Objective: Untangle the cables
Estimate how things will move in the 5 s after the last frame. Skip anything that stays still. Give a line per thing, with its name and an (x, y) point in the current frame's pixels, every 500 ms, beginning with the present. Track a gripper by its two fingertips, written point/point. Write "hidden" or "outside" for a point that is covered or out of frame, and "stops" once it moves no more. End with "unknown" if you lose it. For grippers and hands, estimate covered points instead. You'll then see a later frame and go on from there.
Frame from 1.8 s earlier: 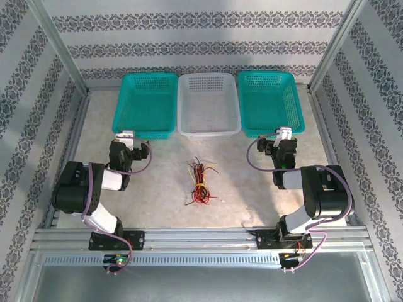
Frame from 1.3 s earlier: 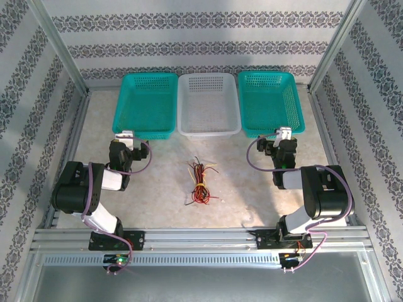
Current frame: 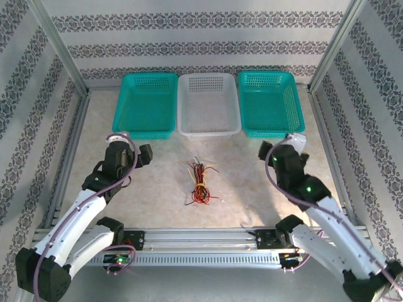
bundle of red, black and yellow cables: (200, 182) (200, 182) (200, 182) (200, 183) (200, 174) (202, 134) (193, 132) (192, 135) stops
yellow cable: (200, 181) (200, 181) (200, 181) (200, 182) (200, 172) (203, 133) (193, 132) (191, 134) stops
robot's left gripper: (123, 152)/(146, 148) (143, 139)/(162, 134) (152, 148)/(170, 142) (144, 154)/(164, 148) (149, 146)/(169, 143) (160, 113)/(172, 113) (184, 116)/(190, 119) (180, 121)/(189, 121) (186, 129)/(189, 126) (186, 129)/(187, 129) (185, 129)/(186, 128)
robot's right gripper: (268, 144)/(293, 152) (214, 179)/(239, 177) (196, 192)/(219, 187) (193, 194)/(210, 192) (204, 193)/(204, 193) (214, 138)/(215, 137) (203, 143)/(203, 143) (202, 144)/(202, 144) (198, 147)/(199, 147) (199, 146)/(204, 144) (220, 131)/(235, 125)

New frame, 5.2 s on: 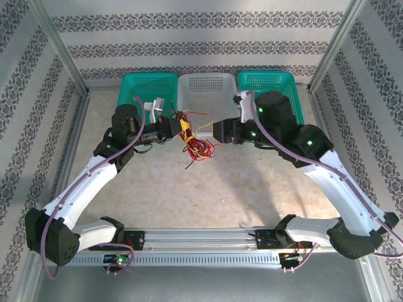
bundle of red, black and yellow cables: (192, 136) (193, 137) (194, 134) (196, 126) (191, 103) (176, 95) (183, 110) (190, 125) (192, 131) (195, 131) (196, 107)
yellow cable: (191, 135) (192, 136) (193, 133) (195, 123) (195, 109) (179, 108) (189, 116) (199, 125) (203, 127) (204, 129) (202, 120)
robot's left gripper: (187, 127)/(187, 126) (188, 128)/(188, 128) (190, 129)/(190, 128) (192, 116)/(192, 116) (183, 92)/(183, 91) (165, 87)/(166, 86) (163, 104)/(164, 103) (181, 116)/(182, 115) (183, 124)/(183, 124) (189, 121)/(189, 121) (190, 96)/(190, 97)
robot's right gripper: (213, 128)/(225, 125) (203, 125)/(217, 123) (207, 124)/(208, 124) (209, 102)/(209, 102) (202, 117)/(202, 117) (193, 140)/(194, 140) (204, 133)/(205, 133) (236, 111)/(236, 111) (244, 100)/(245, 100) (238, 112)/(238, 112) (219, 134)/(219, 134)

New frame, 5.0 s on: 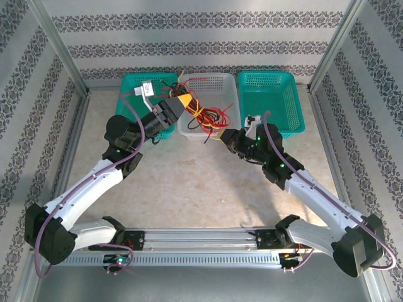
bundle of red, black and yellow cables: (196, 107) (176, 94) (176, 106) (176, 117) (181, 134) (185, 141) (181, 111) (156, 70) (158, 82) (158, 116) (169, 138)
yellow cable: (202, 120) (188, 111) (188, 112) (189, 113) (196, 114) (200, 116) (193, 109) (172, 99) (182, 106) (194, 106) (199, 108)
robot's left gripper: (189, 96)/(189, 96) (165, 89)/(166, 88) (150, 98)/(151, 97) (159, 108)/(160, 107) (172, 127)/(173, 127) (181, 138)/(182, 139) (178, 109)/(178, 109) (141, 64)/(142, 64) (145, 78)/(146, 77) (147, 111)/(149, 111) (158, 137)/(159, 137)
robot's right gripper: (219, 134)/(219, 134) (212, 140)/(212, 140) (204, 142)/(204, 142) (217, 101)/(218, 102) (229, 66)/(230, 66) (237, 61)/(237, 62) (232, 94)/(232, 94) (197, 139)/(197, 140) (221, 134)/(221, 134) (246, 83)/(247, 84) (245, 46)/(245, 46)

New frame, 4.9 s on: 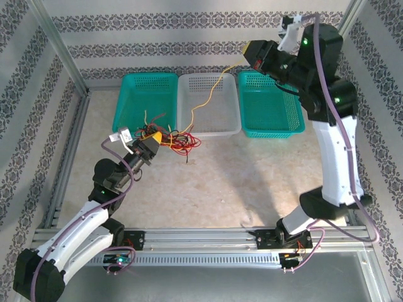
bundle of red, black and yellow cables: (169, 138) (169, 141) (163, 137) (145, 131) (160, 148) (181, 172) (177, 175) stops
yellow cable: (199, 108) (203, 110) (207, 114) (229, 137) (249, 125) (254, 121) (233, 127) (220, 132) (210, 138) (201, 140) (195, 133)
robot's left gripper: (158, 133)/(159, 133) (163, 142)/(163, 143) (150, 131)/(150, 131) (133, 124)/(133, 125) (153, 140)/(153, 140) (173, 163)/(181, 160) (145, 155)/(165, 149) (186, 127)/(196, 132) (198, 138)/(203, 143) (201, 142)/(203, 145) (204, 145)/(204, 146)
robot's right gripper: (246, 48)/(246, 48) (248, 55)/(248, 55) (251, 79)/(251, 79) (273, 110)/(273, 110) (300, 84)/(300, 84) (298, 83)/(298, 83) (281, 80)/(281, 81) (239, 85)/(240, 85) (229, 89)/(229, 89) (224, 89)/(224, 89) (220, 86)/(220, 86)

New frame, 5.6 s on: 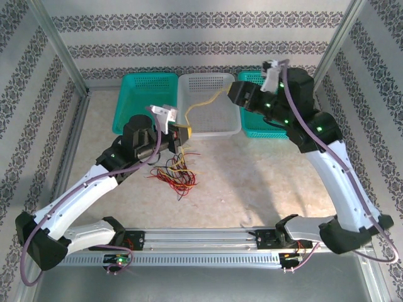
bundle of red, black and yellow cables: (176, 175) (176, 175) (176, 175) (176, 175) (176, 175) (176, 175) (176, 175) (176, 175) (176, 175) (181, 176) (191, 179)
yellow cable: (188, 125) (167, 109) (145, 94) (152, 101) stops
robot's left gripper: (190, 129)/(190, 129) (158, 90)/(158, 90) (140, 77)/(141, 77) (132, 95)/(152, 87) (147, 110)/(166, 106) (145, 158)/(162, 155) (148, 169)/(163, 165) (155, 175)/(167, 171) (169, 182)/(178, 179) (192, 167)/(192, 167) (199, 165)/(210, 164)
robot's right gripper: (230, 88)/(241, 92) (268, 117)/(279, 124) (262, 123)/(271, 130) (258, 121)/(267, 127) (224, 123)/(236, 127) (198, 144)/(212, 145) (186, 161)/(197, 161) (186, 166)/(196, 165) (203, 167)/(213, 166) (215, 159)/(224, 160) (219, 157)/(228, 158)

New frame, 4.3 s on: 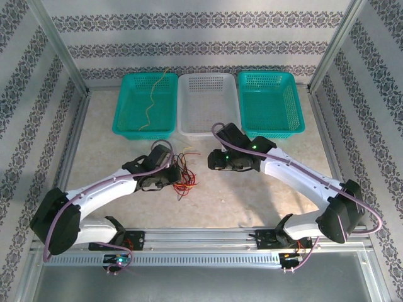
bundle of red, black and yellow cables: (176, 175) (188, 178) (195, 180) (195, 180) (195, 180) (195, 180) (195, 180) (194, 179) (196, 176) (203, 175) (202, 172)
robot's left gripper: (178, 178)/(179, 177) (206, 163)/(208, 163) (180, 165)/(192, 165) (169, 182)/(178, 179) (174, 181)/(181, 177) (175, 177)/(181, 173) (176, 176)/(182, 173) (179, 178)/(181, 177) (188, 163)/(188, 163) (196, 151)/(196, 151) (190, 145)/(190, 145)
robot's right gripper: (211, 164)/(220, 164) (219, 157)/(228, 158) (217, 158)/(227, 159) (207, 166)/(216, 166) (215, 172)/(225, 172) (218, 173)/(228, 172) (220, 173)/(228, 173) (220, 172)/(228, 172) (212, 169)/(225, 169) (204, 161)/(216, 162) (217, 175)/(227, 176)

